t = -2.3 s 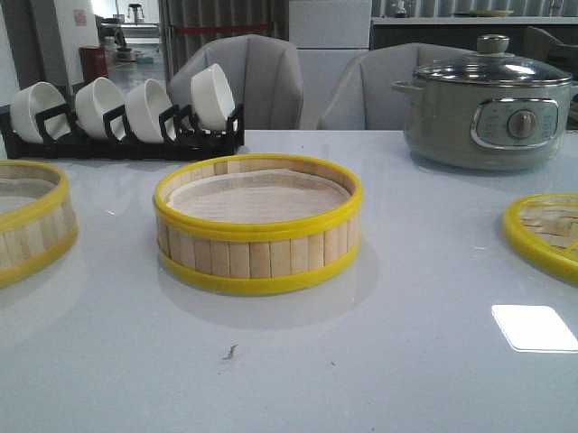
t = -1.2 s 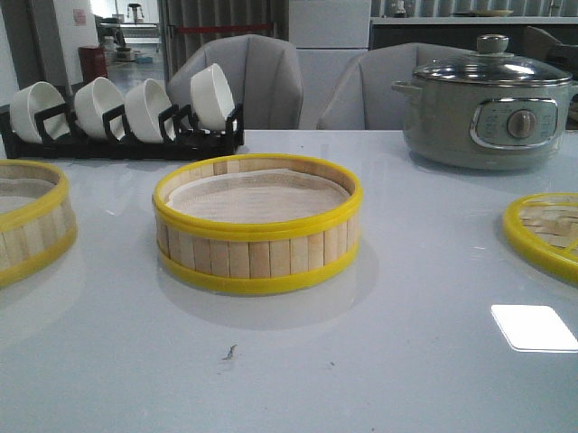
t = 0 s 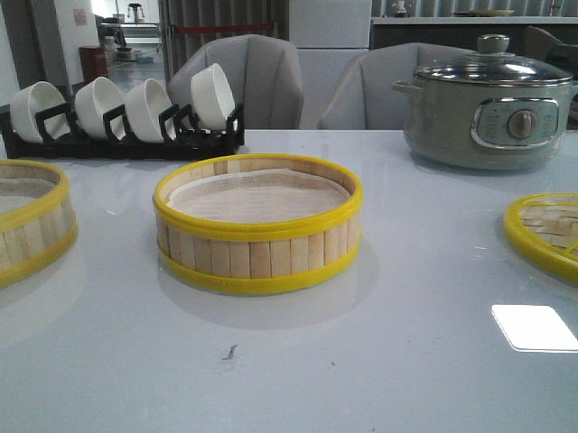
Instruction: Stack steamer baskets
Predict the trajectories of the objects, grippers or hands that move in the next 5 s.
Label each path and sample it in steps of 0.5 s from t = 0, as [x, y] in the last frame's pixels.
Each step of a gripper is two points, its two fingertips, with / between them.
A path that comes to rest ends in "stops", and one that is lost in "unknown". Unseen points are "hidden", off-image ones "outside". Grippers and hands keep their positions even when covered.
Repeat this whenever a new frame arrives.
bamboo steamer basket with yellow rims: [29, 221] [29, 221] [29, 221] [29, 221] [27, 221] [22, 220] [100, 152] [219, 159] [253, 167] [256, 168] [257, 170]
robot's left gripper: outside outside outside/[28, 128] [43, 202]/[72, 202] [60, 227]/[88, 225] [69, 227]/[81, 226] [169, 138]/[180, 137] [333, 141]/[346, 142] [360, 174]/[373, 176] [365, 179]/[378, 180] [355, 168]/[393, 174]

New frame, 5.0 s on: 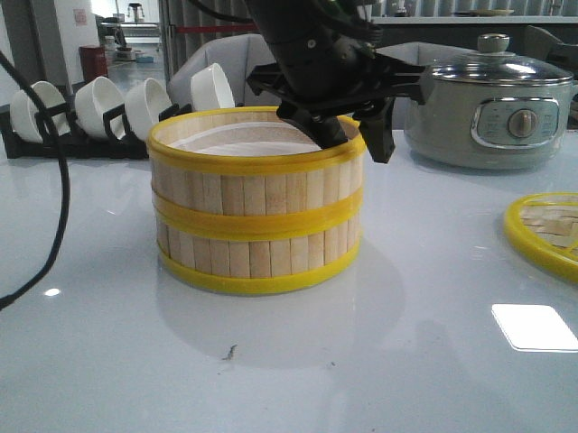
robot's left gripper: [356, 168]/[393, 174] [328, 82]/[352, 82] outside outside outside outside outside stops

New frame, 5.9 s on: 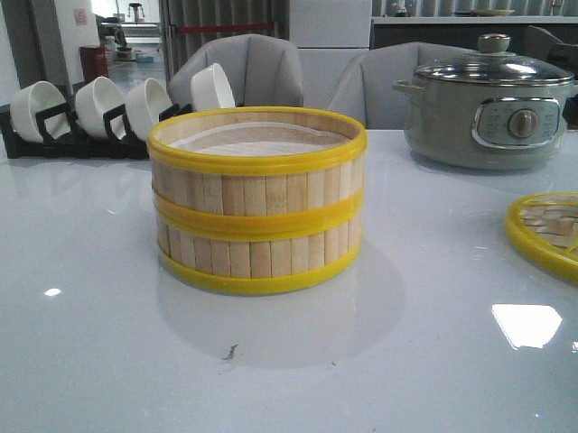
woven steamer lid with yellow rim: [551, 235] [550, 235] [543, 203] [527, 129] [441, 74] [299, 87] [258, 127] stops
robot's right gripper: outside outside outside outside outside [280, 33]/[301, 33] [265, 73]/[285, 72] [262, 69]/[282, 68] [261, 71]/[286, 69] [255, 72]/[292, 69] outside

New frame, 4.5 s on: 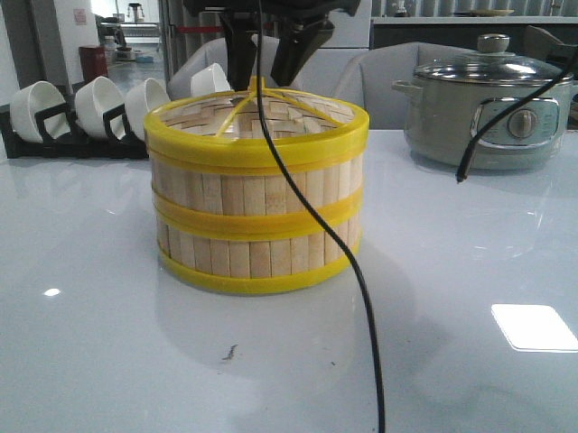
robot's right gripper: [255, 72]/[292, 69] outside outside outside outside outside outside stops

